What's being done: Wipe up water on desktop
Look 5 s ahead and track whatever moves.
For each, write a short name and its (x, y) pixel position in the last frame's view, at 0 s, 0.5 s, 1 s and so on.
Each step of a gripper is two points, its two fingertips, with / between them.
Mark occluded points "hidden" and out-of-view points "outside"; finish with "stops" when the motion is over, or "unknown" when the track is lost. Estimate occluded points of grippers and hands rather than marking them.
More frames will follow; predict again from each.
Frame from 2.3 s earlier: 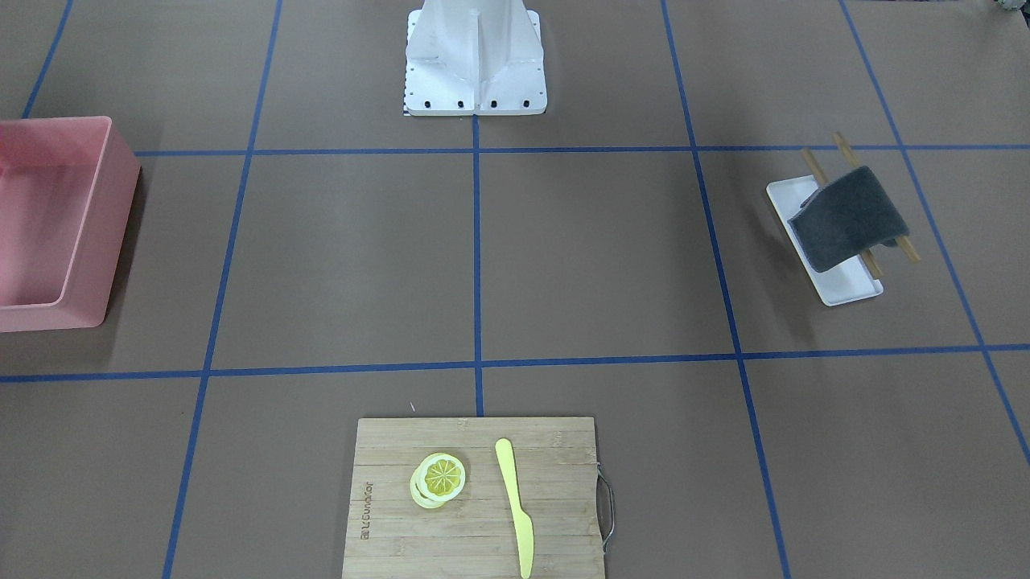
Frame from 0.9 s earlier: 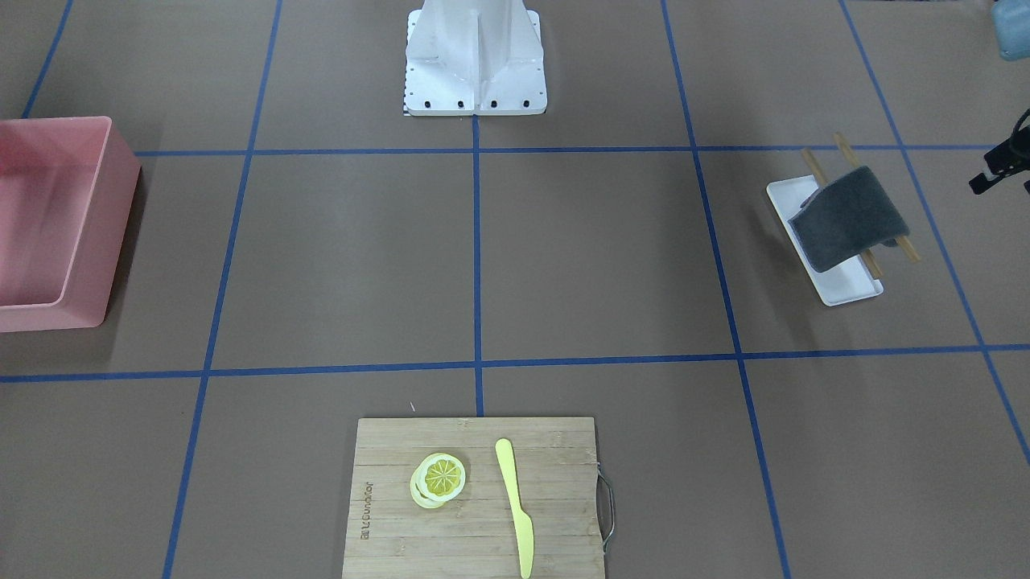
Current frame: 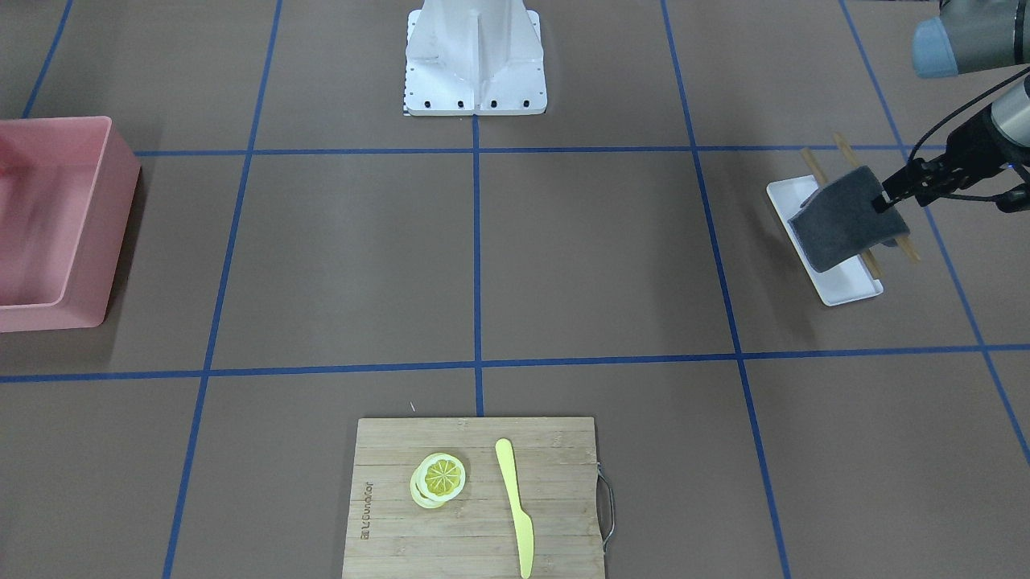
dark grey cloth: (848, 217) (848, 217) (838, 218) (803, 219) (767, 220) (639, 234) (508, 249) (483, 251) (463, 253) (446, 238) (431, 214)
robot's left gripper: (919, 202)/(877, 207) (901, 203)/(868, 208) (882, 203)/(875, 204) (861, 189)/(859, 189) (793, 204)/(791, 204) (619, 220)/(617, 221) (510, 233)/(508, 234) (478, 245)/(475, 245) (468, 244)/(466, 245) (446, 215)/(444, 216) (432, 191)/(430, 192)
robot's right gripper: outside outside outside outside outside (98, 288)/(37, 321) (250, 266)/(191, 306) (378, 209)/(323, 253) (439, 159)/(388, 200) (449, 154)/(399, 195) (450, 157)/(399, 197)

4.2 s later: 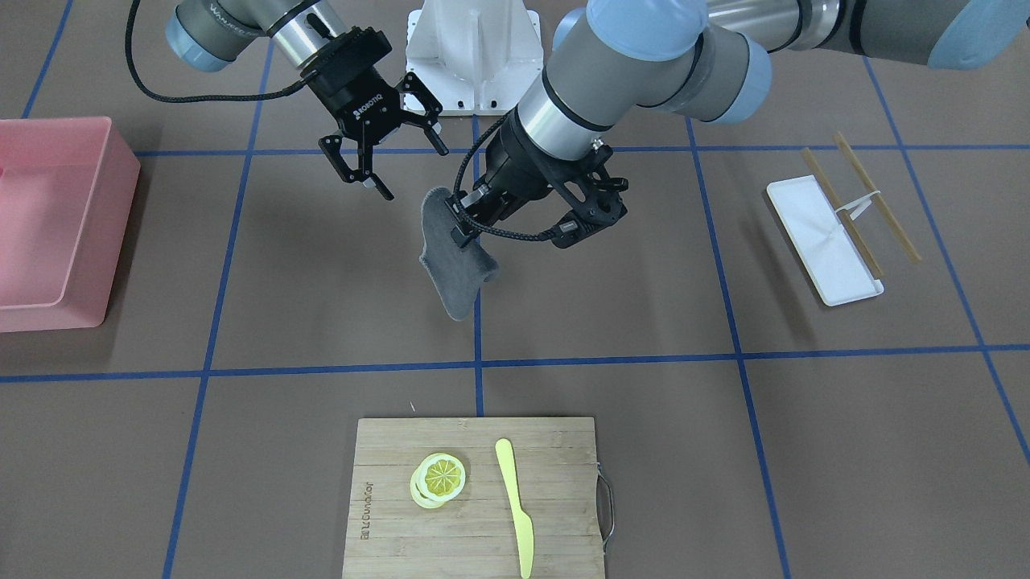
dark grey cloth: (455, 254) (441, 230) (426, 206) (420, 190) (415, 190) (368, 199) (322, 207) (323, 211) (326, 214) (308, 216) (280, 216)
robot's left gripper: (463, 238)/(460, 239) (439, 204)/(437, 204) (429, 185)/(427, 185) (425, 174)/(423, 175) (428, 175)/(424, 176) (510, 192)/(476, 203) (698, 235)/(654, 246) (890, 256)/(835, 262) (963, 252)/(902, 256) stops
robot's right gripper: (445, 154)/(395, 196) (451, 154)/(401, 195) (449, 159)/(397, 199) (442, 172)/(410, 196) (428, 181)/(425, 183) (409, 187)/(406, 189) (332, 193)/(329, 194) (232, 192)/(229, 192) (289, 196)/(287, 196) (416, 179)/(413, 179) (343, 196)/(340, 196)

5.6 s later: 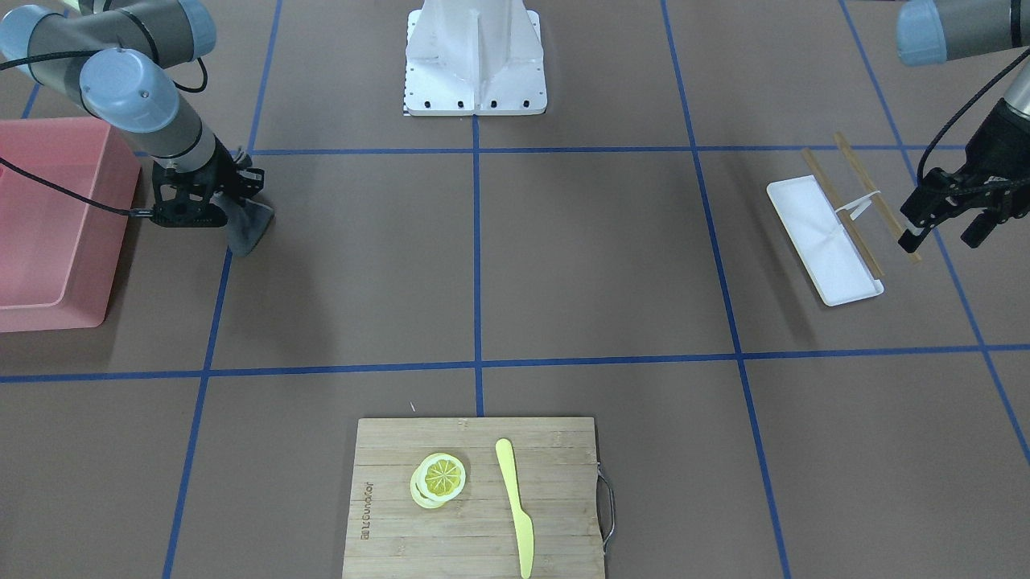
dark grey cloth: (245, 217) (345, 213) (446, 209) (328, 206) (205, 198) (74, 174) (18, 175) (27, 198) stops
robot's left gripper: (966, 245)/(906, 249) (997, 244)/(933, 245) outside/(969, 228) outside/(976, 224) outside/(987, 221) outside/(989, 221) outside/(989, 220) outside/(980, 215) outside/(979, 216) outside/(996, 206) outside/(1023, 200)
robot's right gripper: (244, 196)/(241, 196) (373, 183)/(371, 183) (455, 185)/(453, 185) (332, 185)/(329, 185) (201, 173)/(198, 173) (47, 146)/(44, 146) outside outside outside outside outside

